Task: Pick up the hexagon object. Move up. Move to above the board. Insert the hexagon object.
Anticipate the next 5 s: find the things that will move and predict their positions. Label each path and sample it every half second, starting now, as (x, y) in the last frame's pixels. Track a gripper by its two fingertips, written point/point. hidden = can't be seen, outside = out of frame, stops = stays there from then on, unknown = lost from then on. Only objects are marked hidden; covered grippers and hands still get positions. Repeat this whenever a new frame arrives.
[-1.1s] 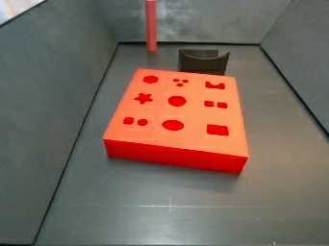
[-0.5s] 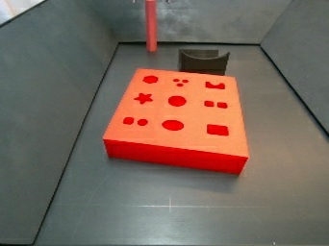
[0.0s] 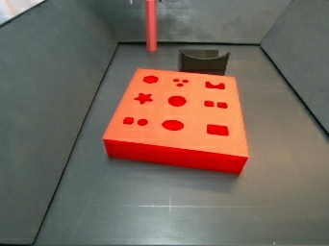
red hexagonal peg: (151, 25) (151, 25) (151, 25) (151, 25) (151, 25) (150, 23) (150, 19) (149, 15) (144, 9) (138, 2) (140, 2)
gripper: (160, 2)/(134, 4) (157, 8)/(135, 12) (159, 11)/(138, 15) (161, 10)/(141, 14) (155, 11)/(146, 13) (154, 10)/(145, 12) (155, 9)/(146, 11) outside outside outside outside

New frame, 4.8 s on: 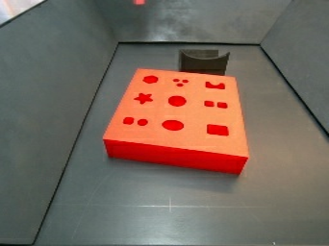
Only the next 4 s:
red hexagonal peg: (139, 1) (142, 4) (147, 7) (151, 11) (154, 17) (156, 25) (154, 33) (152, 34) (150, 40)
gripper: outside outside outside outside outside outside (167, 9)/(146, 7) (164, 12)/(145, 11) (162, 24)/(144, 22)

